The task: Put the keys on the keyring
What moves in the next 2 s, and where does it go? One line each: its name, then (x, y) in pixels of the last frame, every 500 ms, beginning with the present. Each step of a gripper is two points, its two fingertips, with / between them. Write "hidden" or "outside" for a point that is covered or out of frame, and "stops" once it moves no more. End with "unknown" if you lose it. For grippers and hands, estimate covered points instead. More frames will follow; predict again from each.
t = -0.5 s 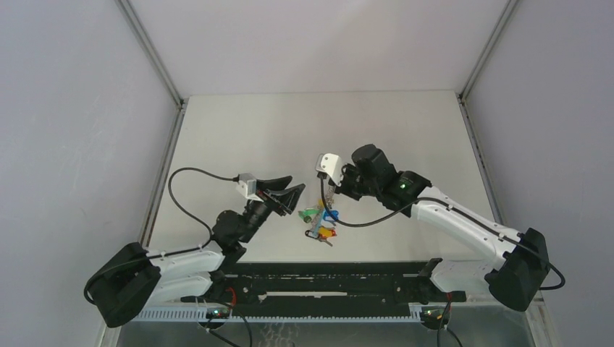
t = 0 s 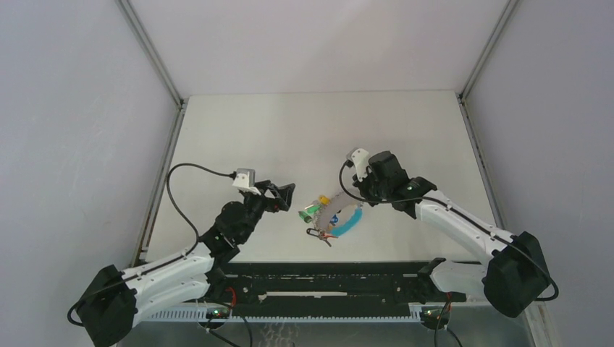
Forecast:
robot's left gripper: (270, 180)/(292, 183) (243, 186)/(266, 180) (214, 182)/(239, 173) (192, 184)/(221, 178) (178, 192)/(208, 186)
robot's right gripper: (362, 193)/(362, 193) (372, 197)/(373, 197) (372, 189)/(387, 187) (388, 173)/(418, 170) (415, 182)/(447, 182)

